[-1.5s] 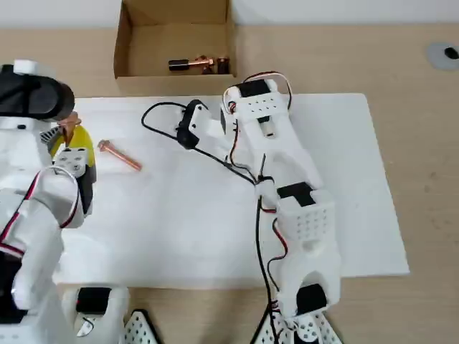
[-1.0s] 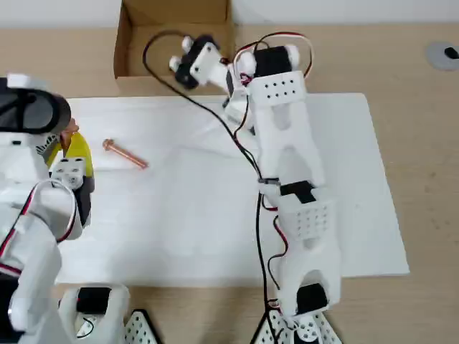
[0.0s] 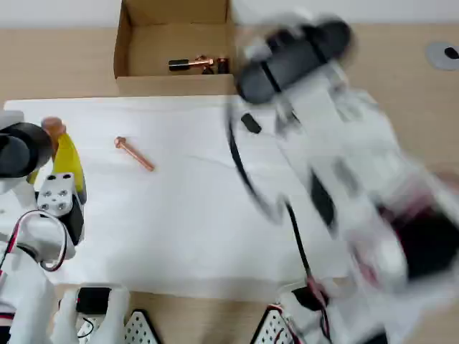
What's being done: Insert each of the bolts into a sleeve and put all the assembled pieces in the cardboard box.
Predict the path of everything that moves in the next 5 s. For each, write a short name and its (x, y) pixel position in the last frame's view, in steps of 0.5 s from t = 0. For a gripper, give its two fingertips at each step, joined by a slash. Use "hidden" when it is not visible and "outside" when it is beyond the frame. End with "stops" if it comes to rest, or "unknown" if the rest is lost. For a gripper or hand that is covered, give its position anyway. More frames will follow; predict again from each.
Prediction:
copper bolt: (54, 136) (89, 115) (124, 93) (158, 102) (191, 119) (160, 133) (163, 140) (161, 140) (158, 145) (155, 150) (153, 155)
black sleeve: hidden hidden (262, 168) (233, 178) (198, 190) (222, 163) (208, 171) (194, 177) (186, 184) (179, 191) (175, 195)
left gripper: (49, 137)/(63, 133) (83, 114)/(99, 112) (117, 92)/(135, 92) (151, 101)/(167, 101) (185, 119)/(199, 119) (153, 130)/(169, 133) (156, 136)/(172, 138) (153, 135)/(170, 137) (148, 137)/(164, 136) (142, 139)/(158, 136) (137, 142)/(153, 137)
right gripper: (280, 105)/(296, 97) (268, 135)/(285, 126) (256, 166)/(273, 155) (226, 182)/(242, 172) (191, 193)/(206, 186) (214, 168)/(229, 161) (201, 176)/(216, 167) (187, 183)/(202, 171) (180, 190)/(194, 178) (173, 197)/(187, 184) (169, 202)/(182, 188)

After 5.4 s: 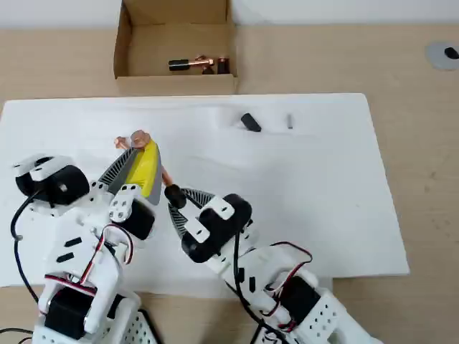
copper bolt: (153, 158) (153, 159) (151, 161) (163, 171) (164, 171) (168, 168) (172, 167) (177, 179) (197, 178) (219, 161) (236, 132)
black sleeve: (175, 196) (176, 196) (176, 196) (176, 196) (176, 196) (180, 194) (181, 195) (183, 194) (198, 179) (220, 162) (238, 134)
left gripper: (136, 146)/(152, 140) (135, 148)/(151, 141) (133, 149)/(150, 143) (146, 158)/(164, 152) (147, 158)/(166, 154) (152, 153)/(170, 151) (158, 151)/(175, 151) (163, 162)/(181, 165) (163, 170)/(188, 178) (126, 165)/(153, 165) (102, 160)/(130, 156)
right gripper: (169, 203)/(182, 188) (169, 203)/(182, 188) (169, 203)/(182, 188) (170, 203)/(182, 188) (170, 203)/(182, 188) (173, 202)/(186, 186) (175, 202)/(186, 186) (178, 201)/(189, 185) (192, 184)/(206, 170) (212, 166)/(226, 154) (229, 137)/(245, 126)

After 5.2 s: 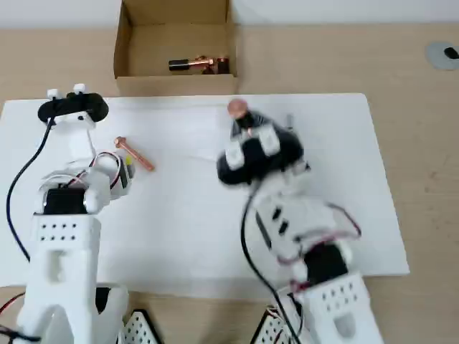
copper bolt: (242, 117) hidden hidden hidden hidden hidden (207, 62) stops
copper bolt: (134, 153) (134, 153) (134, 153) (134, 153) (134, 153) (134, 153) (134, 153) (135, 153) (136, 152) (134, 151) (121, 151)
left gripper: (100, 159)/(128, 156) (90, 161)/(118, 158) (88, 159)/(116, 157) (88, 159)/(116, 157) (90, 162)/(113, 153) (84, 157)/(105, 139) (83, 143)/(102, 123) (97, 145)/(113, 128) (111, 147)/(124, 134) (119, 148)/(131, 139) (107, 147)/(117, 138)
right gripper: (235, 123)/(251, 112) (209, 79)/(224, 72) (208, 56)/(222, 49) (204, 55)/(218, 46) (198, 56)/(222, 31) (204, 55)/(228, 37) (227, 70)/(250, 57) (227, 70)/(250, 58) (227, 71)/(250, 58) (229, 75)/(252, 62) (239, 94)/(261, 80)

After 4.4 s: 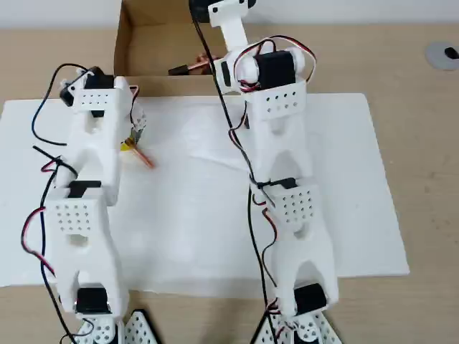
copper bolt: (137, 151) (123, 151) (110, 151) (96, 153) (84, 164) (73, 176) (65, 188) (62, 194) (59, 201) (57, 185) (56, 182)
left gripper: (122, 148)/(133, 139) (109, 147)/(120, 138) (96, 145)/(107, 137) (83, 146)/(94, 138) (69, 153)/(81, 144) (55, 168)/(68, 156) (42, 184)/(58, 171) (38, 193)/(54, 178) (33, 201)/(50, 185) (30, 188)/(49, 168) (31, 182)/(52, 165)
right gripper: (227, 71)/(250, 59) (237, 90)/(260, 76) (247, 109)/(269, 94) (253, 125)/(275, 109) (248, 128)/(268, 112) (246, 128)/(261, 115) (246, 126)/(257, 117) (248, 121)/(259, 112) (250, 115)/(262, 107) (266, 94)/(280, 85) (268, 50)/(285, 40)

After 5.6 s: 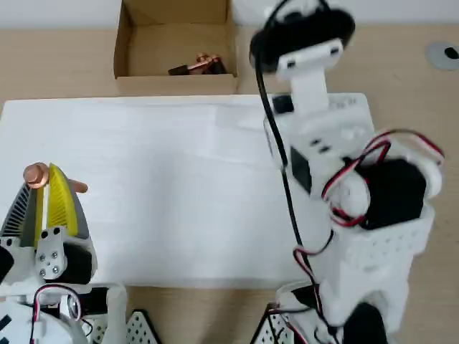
copper bolt: (54, 181) (55, 166) (59, 150) (85, 143) (90, 156) (104, 166) (113, 167) (109, 176) (114, 173) (118, 171) (126, 175)
black sleeve: (283, 105) (204, 169) (164, 167) (140, 176) (134, 185) (136, 189) stops
left gripper: (30, 181)/(52, 164) (32, 168)/(53, 150) (36, 150)/(56, 134) (64, 140)/(85, 127) (67, 154)/(92, 141) (81, 162)/(107, 151) (92, 161)/(116, 153) (89, 170)/(113, 161) (94, 165)/(117, 157) (99, 160)/(122, 153) (107, 164)/(129, 158)
right gripper: (273, 107)/(293, 101) (196, 173)/(214, 163) (157, 172)/(171, 159) (132, 182)/(145, 165) (125, 191)/(138, 172) (126, 195)/(140, 176) (127, 195)/(140, 176) (126, 195)/(139, 175) (127, 195)/(139, 175) (128, 194)/(138, 174) (132, 195)/(142, 174)

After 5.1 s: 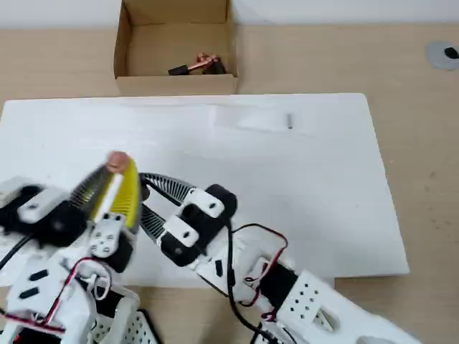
copper bolt: (128, 176) (133, 181) (149, 181) hidden hidden hidden hidden hidden hidden hidden (191, 67)
black sleeve: (139, 188) (140, 187) (151, 182) hidden hidden hidden hidden hidden hidden hidden hidden
left gripper: (108, 166)/(131, 159) (117, 176)/(133, 176) (93, 194)/(117, 197) (76, 193)/(85, 194) (73, 191)/(78, 192) (73, 189)/(79, 189) (73, 187)/(79, 187) (77, 194)/(82, 194) (80, 200)/(86, 199) (81, 204)/(87, 203) (81, 206)/(87, 206)
right gripper: (133, 195)/(143, 173) (134, 196)/(142, 173) (140, 184)/(153, 166) (183, 101)/(199, 91) (194, 76)/(209, 69) (195, 65)/(211, 59) (197, 55)/(212, 50) (197, 56)/(215, 49) (190, 57)/(214, 47) (199, 60)/(225, 49) (215, 64)/(241, 52)

